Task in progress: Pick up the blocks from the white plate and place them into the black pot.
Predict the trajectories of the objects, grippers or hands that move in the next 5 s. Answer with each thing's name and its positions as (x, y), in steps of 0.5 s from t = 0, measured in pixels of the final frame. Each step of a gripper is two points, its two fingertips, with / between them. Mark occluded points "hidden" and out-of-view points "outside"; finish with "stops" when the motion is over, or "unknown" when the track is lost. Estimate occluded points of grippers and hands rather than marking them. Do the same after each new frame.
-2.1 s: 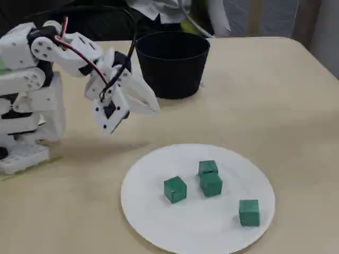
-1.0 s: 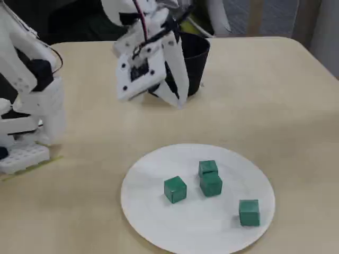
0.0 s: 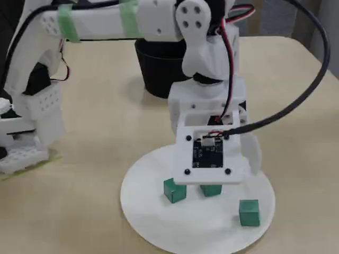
green cube: (249, 213) (249, 213) (249, 213) hidden hidden hidden hidden (266, 125) (226, 23) (160, 23) (162, 32)
gripper: (207, 176)/(250, 176) (214, 191)/(273, 195) (219, 202)/(278, 207) (230, 205)/(284, 209) (231, 209)/(279, 215) (234, 211)/(251, 214) (235, 211)/(250, 213) (265, 135)/(281, 132) (218, 4)/outside (154, 27)/(161, 19) (164, 42)/(171, 35)

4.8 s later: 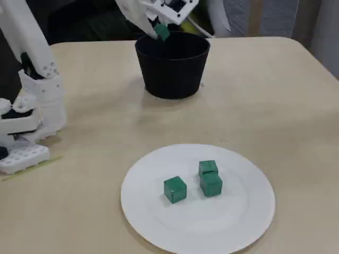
green cube: (175, 189) (175, 189) (175, 189) (175, 189) (175, 189) (175, 189) (175, 189) (179, 187) (189, 180) (178, 92) (167, 4)
gripper: (159, 37)/(165, 31) (170, 45)/(187, 27) (197, 62)/(197, 62) (172, 125)/(172, 125) (154, 157)/(154, 157) (150, 163)/(177, 194) (148, 172)/(175, 200) (156, 182)/(169, 196) (179, 183)/(189, 190) (245, 47)/(256, 38) (169, 15)/(174, 6)

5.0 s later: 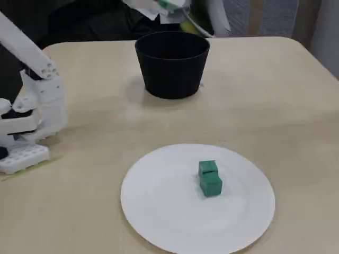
green cube: (211, 184) (211, 184) (211, 184) (211, 184) (211, 184) (211, 184) (211, 184) (211, 184) (211, 183) (210, 182) (243, 74)
gripper: (169, 15)/(174, 6) (165, 34)/(171, 23) (185, 42)/(189, 36) (175, 120)/(175, 120) (191, 140)/(191, 140) (197, 169)/(199, 169) (197, 174)/(236, 167) (192, 179)/(232, 174) (188, 184)/(220, 181) (188, 184)/(201, 184) (246, 86)/(260, 80)

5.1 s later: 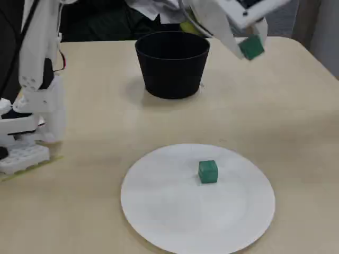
green cube: (251, 47) hidden (166, 34) (175, 61) hidden hidden hidden hidden hidden hidden hidden
green cube: (208, 171) (208, 171) (208, 171) (208, 171) (208, 171) (208, 171) (208, 171) (208, 171) (206, 172) (205, 172) (213, 151)
gripper: (245, 53)/(257, 45) outside (163, 35)/(168, 28) (169, 40)/(180, 25) (193, 88)/(193, 88) (175, 134)/(175, 134) (180, 148)/(193, 145) (171, 159)/(211, 156) (174, 164)/(215, 164) (181, 172)/(213, 174) (196, 169)/(208, 169)

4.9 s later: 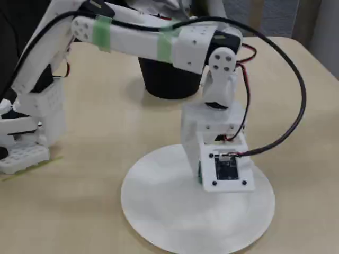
green cube: (208, 173) (217, 74) (174, 20) (174, 30) (174, 35) hidden hidden hidden hidden hidden hidden
gripper: (193, 174)/(205, 174) (223, 68)/(235, 62) (167, 26)/(173, 18) (168, 36)/(173, 29) (175, 44)/(181, 34) (185, 31)/(185, 31) (161, 74)/(161, 74) (148, 111)/(148, 111) (150, 118)/(150, 118) stops

